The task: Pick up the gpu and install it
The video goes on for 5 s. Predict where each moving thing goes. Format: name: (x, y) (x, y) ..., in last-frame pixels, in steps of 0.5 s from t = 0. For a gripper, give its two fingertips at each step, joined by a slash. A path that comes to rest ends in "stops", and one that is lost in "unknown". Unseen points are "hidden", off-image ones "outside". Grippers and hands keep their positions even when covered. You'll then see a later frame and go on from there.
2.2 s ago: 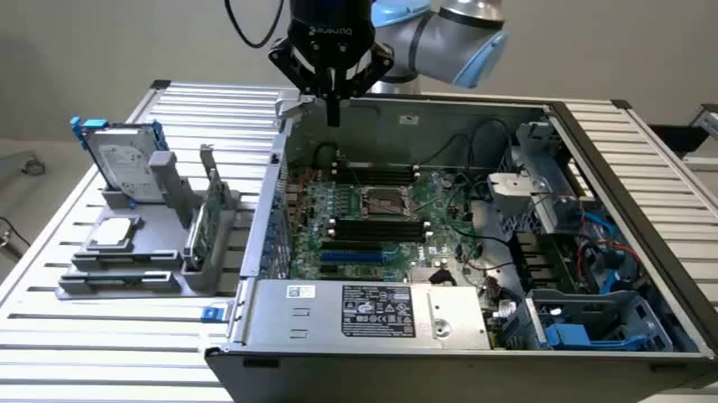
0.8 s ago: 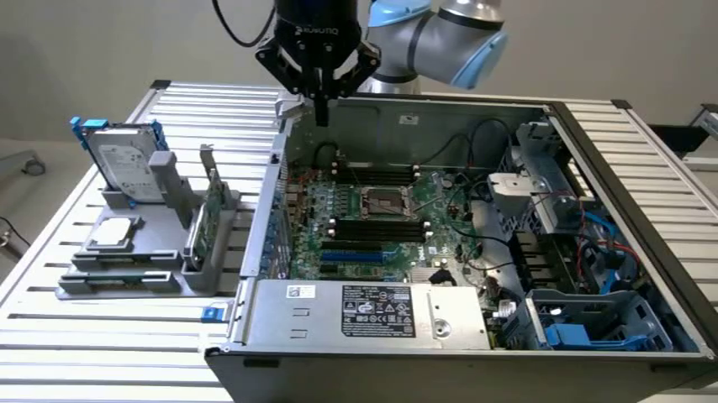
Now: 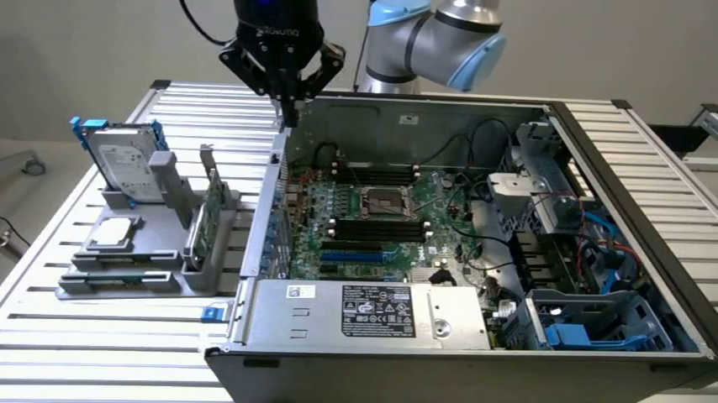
gripper: (291, 122)/(290, 122) (271, 123)/(271, 123) (252, 124)/(252, 124) (233, 126)/(233, 126) (214, 127)/(214, 127) (196, 128)/(195, 128) (178, 131)/(177, 131) stops

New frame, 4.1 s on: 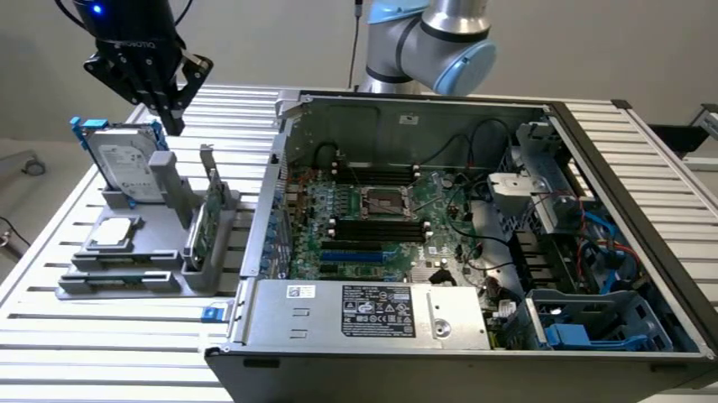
gripper: (176, 131)/(176, 131) (176, 131)/(176, 131) (177, 131)/(174, 131) (187, 132)/(165, 130) (187, 136)/(161, 134) (186, 143)/(160, 142) (187, 150)/(160, 149) (188, 156)/(161, 156) (190, 163)/(163, 164) (193, 170)/(167, 171) (198, 176)/(171, 177)

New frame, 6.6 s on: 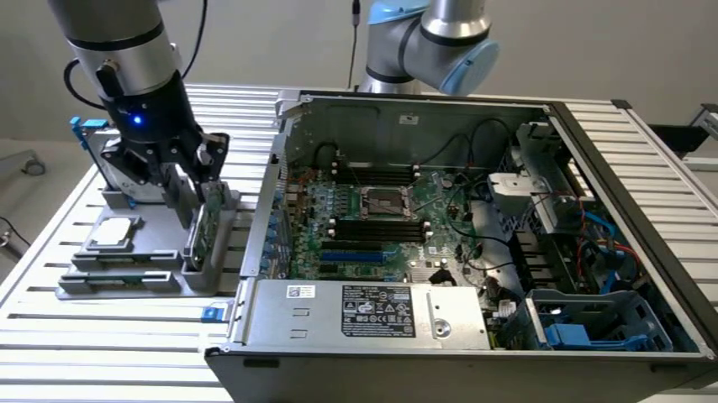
gripper: (202, 198)/(177, 200) (204, 203)/(179, 205) (206, 208)/(181, 209) (208, 212)/(183, 214) (210, 215)/(186, 216) (212, 215)/(188, 216) (212, 215)/(188, 216) (212, 215)/(188, 216) (209, 215)/(192, 216) stops

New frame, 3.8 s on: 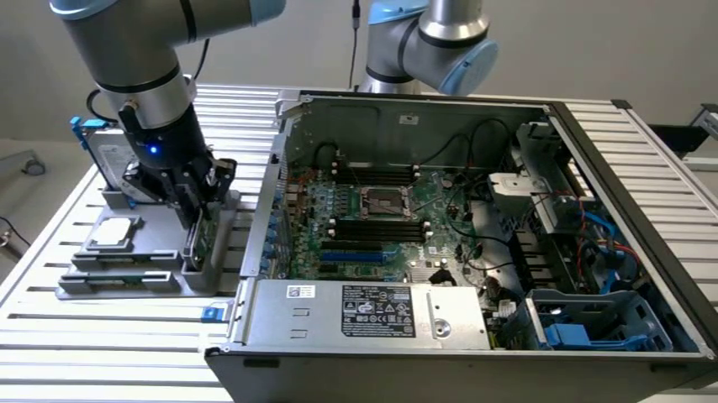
green graphics card: (204, 219) (204, 219) (204, 219) (204, 219) (203, 219) (201, 216) (198, 211) (195, 204) (191, 196) (189, 186) (187, 176)
gripper: (211, 215)/(189, 216) (209, 215)/(192, 216) (207, 215)/(193, 216) (206, 215)/(194, 216) (206, 215)/(194, 215) (205, 210)/(193, 210) (203, 202)/(191, 202) (200, 193)/(187, 193) (195, 181)/(183, 182) (191, 169)/(178, 169) (192, 156)/(178, 157)

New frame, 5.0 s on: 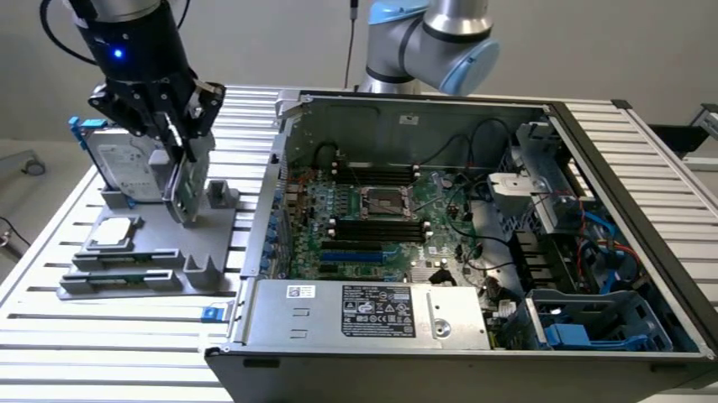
green graphics card: (187, 176) (194, 165) (201, 154) (209, 143) (217, 134) (230, 131) (248, 132) (267, 134) (288, 139) (311, 147) (333, 154)
gripper: (192, 156)/(178, 157) (197, 144)/(183, 144) (206, 130)/(191, 130) (215, 115)/(199, 115) (222, 104)/(206, 104) (239, 104)/(222, 103) (258, 105)/(242, 104) (278, 107)/(262, 105) (299, 111)/(283, 109) (321, 118)/(305, 117) (342, 126)/(327, 125)

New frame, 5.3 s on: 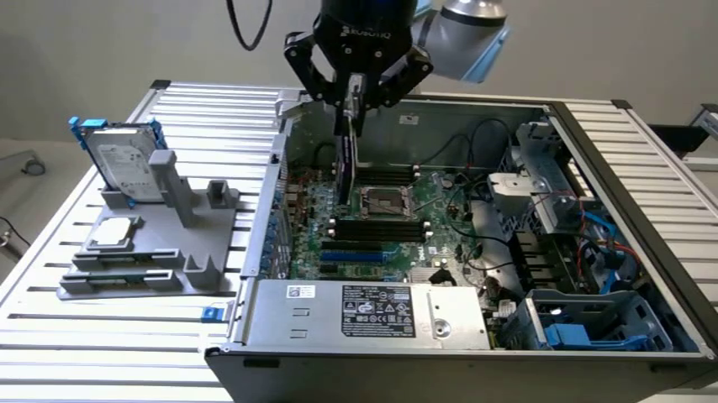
green graphics card: (347, 159) (356, 163) (365, 168) (374, 172) (381, 176) (381, 177) (381, 177) (382, 177) (382, 179) (383, 182) (384, 185)
gripper: (353, 130)/(338, 129) (366, 137)/(352, 136) (376, 144)/(361, 142) (382, 148)/(368, 146) (387, 151)/(373, 150) (387, 152)/(373, 150) (387, 152)/(373, 150) (387, 152)/(373, 150) (386, 153)/(373, 152) (385, 155)/(372, 155) (384, 158)/(372, 158)

